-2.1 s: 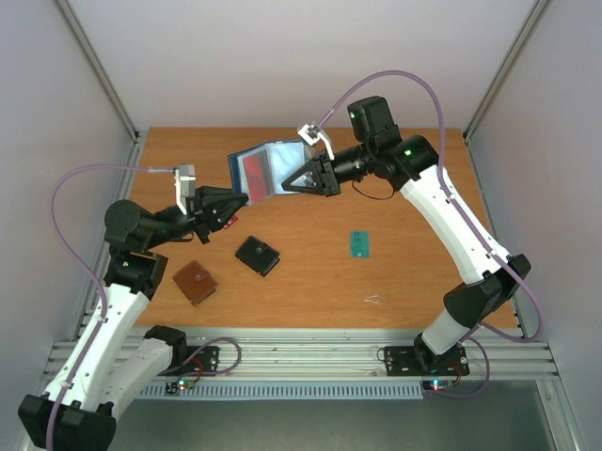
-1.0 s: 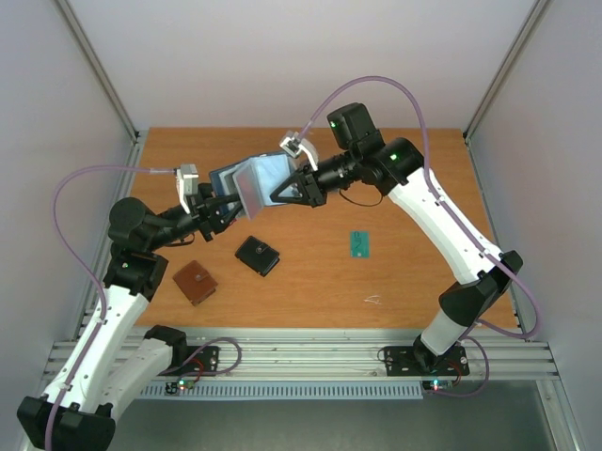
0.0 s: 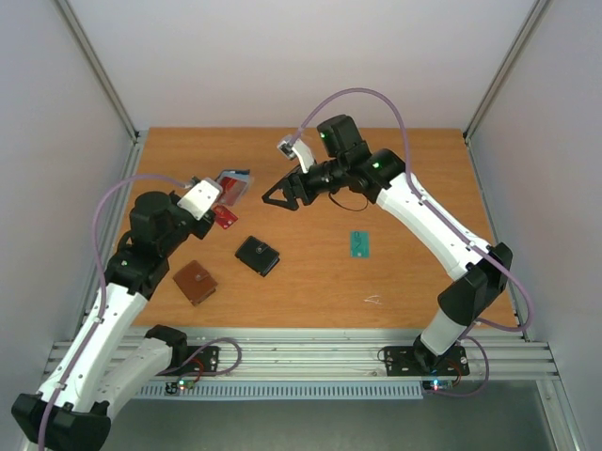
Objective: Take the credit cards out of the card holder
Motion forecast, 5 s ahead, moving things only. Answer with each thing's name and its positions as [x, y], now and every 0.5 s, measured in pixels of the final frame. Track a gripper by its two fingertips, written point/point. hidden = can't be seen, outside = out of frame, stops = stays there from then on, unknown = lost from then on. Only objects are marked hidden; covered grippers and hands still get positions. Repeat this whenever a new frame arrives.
blue card holder with clear sleeves: [232, 186] [241, 188] [246, 188] [278, 170] [248, 188] [245, 190] [245, 191] [245, 191] [248, 195] [251, 200] [255, 199]
red credit card: [229, 189] [251, 188] [263, 187] [292, 169] [261, 188] [256, 191] [254, 194] [253, 195] [257, 201] stops
black credit card: hidden [230, 194] [232, 192] [271, 172] [234, 191] [229, 192] [228, 193] [228, 194] [230, 197] [233, 202] [236, 201]
robot's left gripper: [213, 191]/[213, 192] [235, 194]/[235, 194] [233, 187]/[239, 193] [213, 179]/[222, 183] [242, 187]/[249, 191] [246, 187]/[251, 193] [250, 189]/[250, 190] [252, 191]/[252, 191] [257, 201]/[257, 201] stops
robot's right gripper: [265, 206]/[273, 183] [267, 213]/[273, 184] [272, 203]/[272, 201] [296, 184]/[297, 182] [266, 205]/[267, 203] [263, 210]/[263, 208] [264, 208]/[264, 207] [260, 209]/[260, 208] [273, 217]/[273, 200] [274, 205]/[274, 203] [281, 201]/[281, 200]

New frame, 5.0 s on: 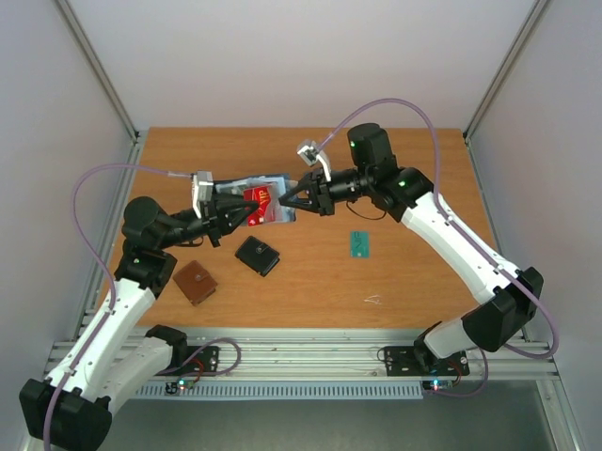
blue card holder with clear sleeves: [255, 199] [294, 174] [323, 180] [322, 177] [315, 172] [309, 169] [291, 179] [274, 198] [273, 206] stops
red credit card: [259, 205] [261, 209] [245, 207] [219, 208] [212, 211] [215, 214] [215, 215] hidden hidden hidden hidden
red credit card: hidden [307, 177] [334, 182] [332, 177] [324, 172] [317, 168] [302, 179] [284, 198] [284, 205] stops
black credit card: [236, 201] [280, 173] [311, 179] [311, 177] [304, 173] [297, 170] [277, 181] [256, 203] [255, 212] stops
robot's left gripper: [257, 203]/[257, 203] [260, 207]/[260, 207] [264, 219]/[264, 219] [210, 203]/[210, 203] [210, 207]/[210, 207] [207, 229]/[214, 213] [229, 180]/[243, 177] [254, 190]/[260, 203] [265, 202]/[265, 203] stops
robot's right gripper: [281, 201]/[281, 200] [318, 178]/[318, 177] [346, 183]/[347, 182] [339, 180]/[340, 179] [328, 173]/[329, 172] [326, 168]/[327, 168] [314, 179]/[315, 178] [294, 202]/[294, 200] [285, 206]/[287, 198] [280, 217]/[287, 189] [297, 225]/[301, 193]

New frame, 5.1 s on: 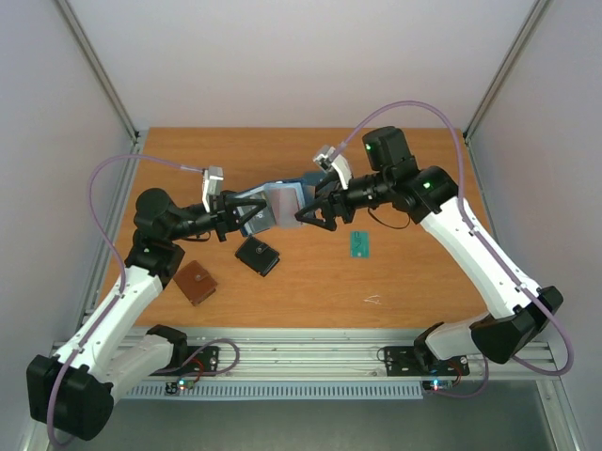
blue card holder with clear sleeves: [272, 206] [272, 204] [272, 202] [271, 203] [278, 197] [288, 188] [284, 191] [268, 204] [267, 206] [269, 208] [274, 206]
red credit card: [283, 206] [284, 206] [282, 206] [281, 206] [289, 199] [298, 191] [292, 194] [274, 209] stops
robot's left gripper: [264, 201]/[265, 201] [264, 201]/[264, 201] [264, 201]/[264, 201] [264, 199]/[264, 199] [264, 199]/[264, 199] [236, 183]/[247, 187] [262, 201]/[266, 209] [266, 208]/[268, 214] [267, 215]/[267, 215] [263, 207]/[263, 208] [263, 207]/[263, 207]
robot's right gripper: [300, 223]/[304, 191] [305, 217]/[310, 189] [300, 213]/[305, 190] [299, 221]/[301, 197] [295, 205]/[295, 204] [317, 190]/[318, 189] [296, 200]/[297, 199] [285, 215]/[285, 213] [285, 219]/[285, 207] [286, 214]/[286, 212] [289, 213]/[289, 211]

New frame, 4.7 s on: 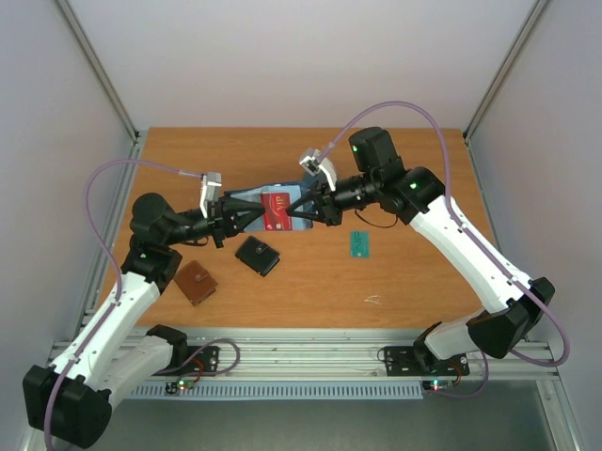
blue card holder with clear sleeves: [269, 208] [279, 204] [294, 193] [294, 175] [288, 169] [290, 172] [292, 177] [281, 191] [269, 201] [260, 190] [254, 202]
red credit card: [277, 211] [272, 207] [233, 191] [209, 189] [213, 206] [216, 215] [216, 215] hidden hidden hidden hidden
black credit card: hidden hidden [286, 185] [279, 175] [273, 172] [274, 174] [276, 179] [265, 195] [252, 207] hidden [249, 212]
robot's left gripper: [263, 207]/[263, 207] [260, 205]/[260, 205] [214, 176]/[214, 176] [200, 192]/[200, 192] [211, 205]/[211, 205] [202, 227]/[210, 211] [232, 174]/[241, 181] [248, 188]/[251, 197] [259, 194]/[261, 202] [253, 191]/[253, 191] [227, 201]/[227, 201]
robot's right gripper: [287, 213]/[287, 212] [296, 210]/[296, 208] [316, 194]/[317, 193] [306, 179]/[307, 178] [301, 173]/[301, 172] [304, 175]/[305, 174] [310, 182]/[310, 181] [297, 199]/[297, 198] [285, 206]/[285, 203] [284, 207]/[293, 185] [288, 211]/[299, 188]

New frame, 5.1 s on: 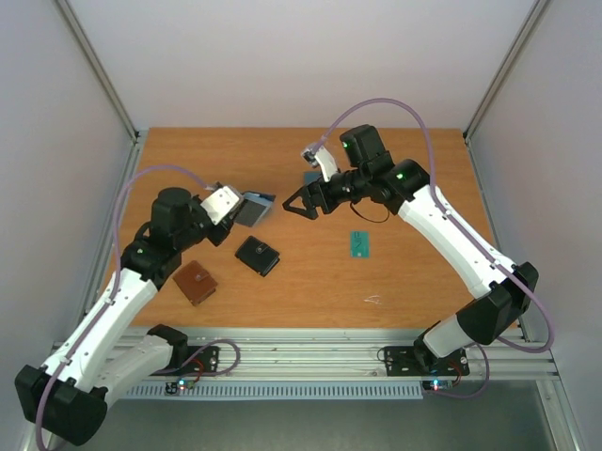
blue card holder with clear sleeves: [252, 208] [256, 207] [257, 205] [257, 205] [282, 179] [262, 186] [255, 195] [255, 198] [258, 199] [262, 199] [267, 198]
black credit card: [249, 212] [267, 210] [273, 206] [273, 205] [295, 181] [277, 188] [268, 200] [267, 205] stops
robot's left gripper: [235, 204]/[235, 204] [249, 204]/[249, 204] [252, 202]/[252, 202] [252, 202]/[252, 202] [202, 174]/[218, 178] [257, 200]/[260, 206] [255, 198]/[259, 205] [259, 203]/[259, 203] stops
robot's right gripper: [286, 214]/[297, 189] [278, 228]/[288, 198] [284, 226]/[292, 198] [285, 219]/[285, 217] [303, 199]/[304, 198] [284, 205]/[284, 204] [278, 216]/[279, 214] [279, 219]/[279, 217] [285, 218]/[285, 206] [285, 209]/[285, 208] [287, 208]/[287, 207]

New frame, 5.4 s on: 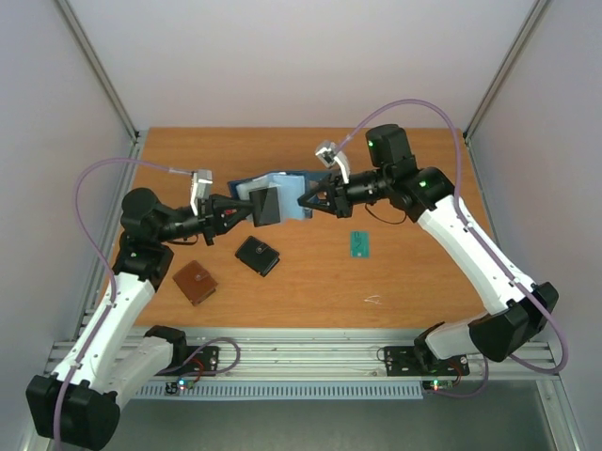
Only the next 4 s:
blue card holder with clear sleeves: [271, 196] [309, 176] [345, 165] [345, 171] [342, 182] [325, 247] [326, 283] [325, 293] [325, 293]
black credit card: [265, 207] [265, 209] [307, 246] [315, 245] [316, 245] hidden [316, 245] stops
robot's left gripper: [253, 205]/[253, 205] [253, 207]/[253, 207] [301, 247]/[301, 247] [312, 244]/[312, 244] [308, 244]/[298, 255] [276, 185]/[285, 222] [181, 203]/[217, 209] [139, 235]/[173, 221] [146, 236]/[180, 225]
robot's right gripper: [299, 202]/[299, 201] [333, 185]/[333, 184] [365, 174]/[365, 174] [362, 182]/[363, 181] [362, 187]/[363, 187] [338, 252]/[338, 251] [330, 288]/[355, 292] [396, 208]/[433, 205] [394, 225]/[427, 218]

